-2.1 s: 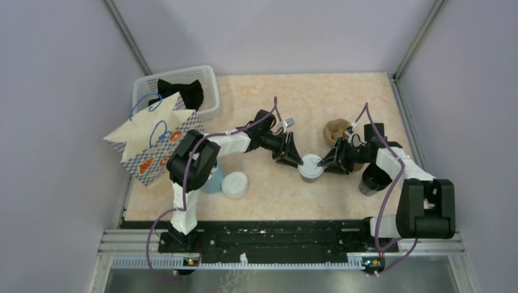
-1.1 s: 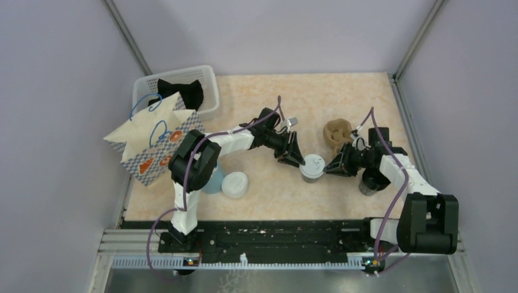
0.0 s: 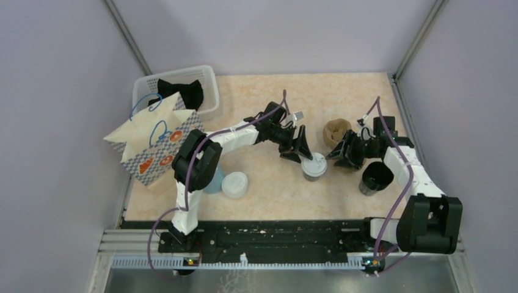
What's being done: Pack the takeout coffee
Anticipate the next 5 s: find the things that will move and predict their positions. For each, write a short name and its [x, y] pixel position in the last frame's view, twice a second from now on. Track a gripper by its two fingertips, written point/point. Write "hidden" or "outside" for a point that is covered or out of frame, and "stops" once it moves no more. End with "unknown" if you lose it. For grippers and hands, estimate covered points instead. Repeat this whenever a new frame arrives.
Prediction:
robot's left gripper: [301, 161]/[312, 158] [295, 164]/[301, 161] [298, 163]/[303, 161] [298, 167]/[302, 165] [297, 167]/[303, 164] [297, 167]/[304, 163] [294, 168]/[303, 164] [297, 165]/[307, 161] [305, 158]/[314, 156] [307, 159]/[314, 157] [304, 163]/[311, 161]
robot's right gripper: [327, 158]/[334, 164] [323, 160]/[332, 167] [322, 160]/[329, 165] [322, 160]/[329, 165] [322, 160]/[328, 165] [322, 159]/[328, 164] [322, 159]/[328, 164] [320, 158]/[331, 166] [316, 168]/[327, 177] [314, 173]/[322, 181] [313, 176]/[320, 184]

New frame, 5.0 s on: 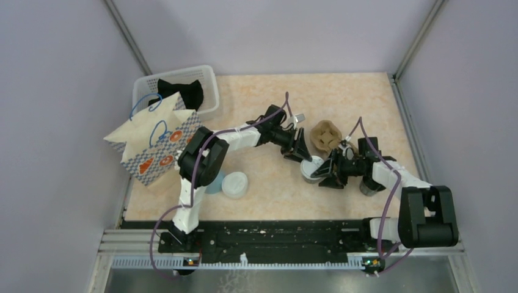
black coffee cup with white lid: [312, 169] [313, 168] [313, 167] [311, 166] [312, 169] [321, 177] [329, 198] [319, 210] [315, 214] [311, 212] [303, 206]
robot's left gripper: [305, 163]/[311, 161] [302, 163]/[311, 160] [302, 159]/[313, 156] [298, 169]/[308, 166] [298, 174]/[309, 171] [298, 166]/[308, 162] [299, 172]/[310, 169] [304, 187]/[316, 187] [299, 197]/[311, 197] [300, 198]/[308, 198] [288, 195]/[299, 195]
robot's right gripper: [312, 176]/[319, 184] [316, 170]/[325, 179] [315, 166]/[326, 176] [312, 158]/[321, 165] [308, 148]/[320, 155] [317, 154]/[330, 163] [318, 158]/[334, 167] [325, 189]/[344, 196] [317, 211]/[333, 219] [310, 207]/[325, 216] [303, 191]/[318, 201]

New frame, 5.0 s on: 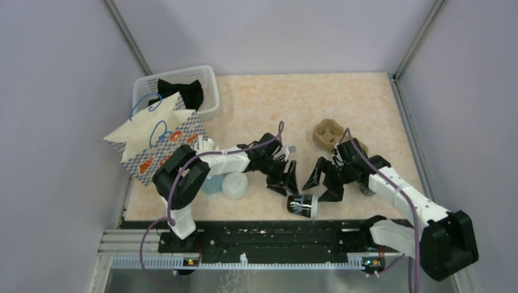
black coffee cup with white lid: [303, 206] [301, 189] [300, 182] [300, 178] [303, 173] [310, 173] [309, 176] [306, 183] [311, 196] [320, 210] [326, 214]
robot's left gripper: [287, 195]/[298, 194] [281, 192]/[294, 190] [283, 192]/[293, 191] [282, 182]/[290, 180] [287, 184]/[292, 181] [286, 182]/[295, 179] [294, 166]/[302, 164] [293, 175]/[299, 173] [282, 178]/[296, 176] [299, 216]/[311, 215] [306, 214]/[318, 213]
robot's right gripper: [303, 188]/[317, 199] [302, 178]/[319, 187] [300, 174]/[316, 181] [299, 168]/[313, 173] [295, 163]/[307, 168] [290, 162]/[302, 168] [314, 161]/[328, 170] [308, 168]/[319, 177] [306, 162]/[320, 169] [311, 175]/[326, 181] [329, 183]/[346, 191]

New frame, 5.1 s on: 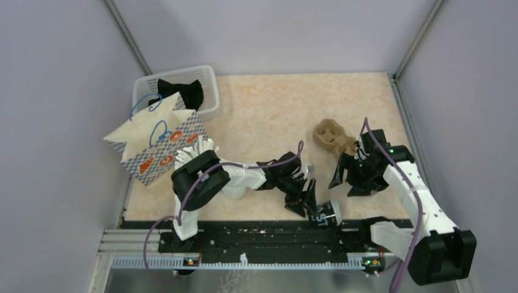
black coffee cup with white lid: [326, 214] [322, 213] [311, 206] [308, 197] [312, 194] [316, 191] [372, 186] [390, 197] [391, 200] [390, 200] [371, 193]
black cup without lid: [375, 178] [376, 184] [381, 198] [391, 205] [399, 213] [408, 221] [411, 220] [412, 215] hidden hidden hidden
robot's left gripper: [306, 216]/[318, 215] [306, 216]/[317, 214] [306, 189]/[315, 187] [285, 177]/[299, 175] [292, 202]/[303, 200] [298, 203]/[306, 200] [302, 175]/[309, 173] [297, 177]/[308, 176] [294, 180]/[305, 180] [294, 176]/[304, 175] [292, 173]/[303, 172]
robot's right gripper: [330, 187]/[348, 195] [325, 209]/[337, 215] [313, 177]/[321, 182] [314, 176]/[331, 183] [309, 182]/[320, 187] [308, 180]/[317, 185] [305, 170]/[314, 176] [373, 154]/[395, 172] [386, 180]/[405, 200] [384, 189]/[402, 207] [375, 187]/[388, 201]

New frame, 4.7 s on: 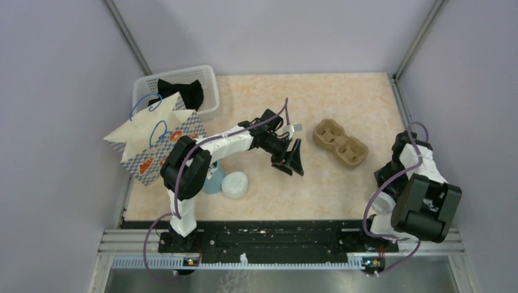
black coffee cup with white lid: [389, 199] [360, 188] [329, 178] [317, 167] [316, 163] [315, 163] [312, 164] [294, 170] [285, 174] stops
robot's left gripper: [293, 174]/[303, 174] [291, 172]/[302, 172] [292, 160]/[307, 165] [294, 151]/[313, 162] [295, 156]/[313, 166] [296, 156]/[314, 165] [296, 157]/[312, 164] [280, 160]/[297, 169] [278, 167]/[293, 179] [277, 167]/[296, 182] [278, 165]/[299, 177]
robot's right gripper: [382, 188]/[398, 205] [359, 183]/[372, 195] [325, 168]/[332, 184] [312, 156]/[314, 173] [312, 153]/[313, 170] [313, 153]/[313, 170] [313, 150]/[314, 172] [324, 154]/[339, 176] [343, 151]/[369, 161] [341, 159]/[367, 167] [355, 160]/[382, 170]

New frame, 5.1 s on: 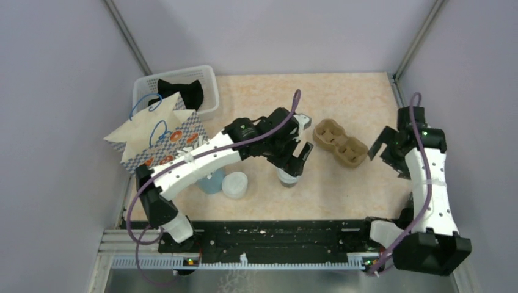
black cup without lid: [414, 216] hidden [416, 218] [416, 218] [417, 216] [416, 206] [389, 184] [365, 175] stops
robot's left gripper: [280, 160]/[300, 173] [274, 150]/[290, 167] [265, 148]/[281, 167] [261, 150]/[277, 169] [260, 150]/[276, 169] [260, 151]/[275, 170] [264, 157]/[278, 176] [265, 159]/[280, 178] [263, 160]/[277, 179] stops
robot's right gripper: [374, 160]/[399, 175] [410, 171]/[434, 187] [403, 167]/[430, 175] [404, 195]/[434, 202] [401, 195]/[429, 202] [411, 192]/[429, 196] [388, 169]/[404, 175] [365, 154]/[383, 170] [359, 137]/[387, 136] [355, 182]/[372, 162] [368, 183]/[377, 167]

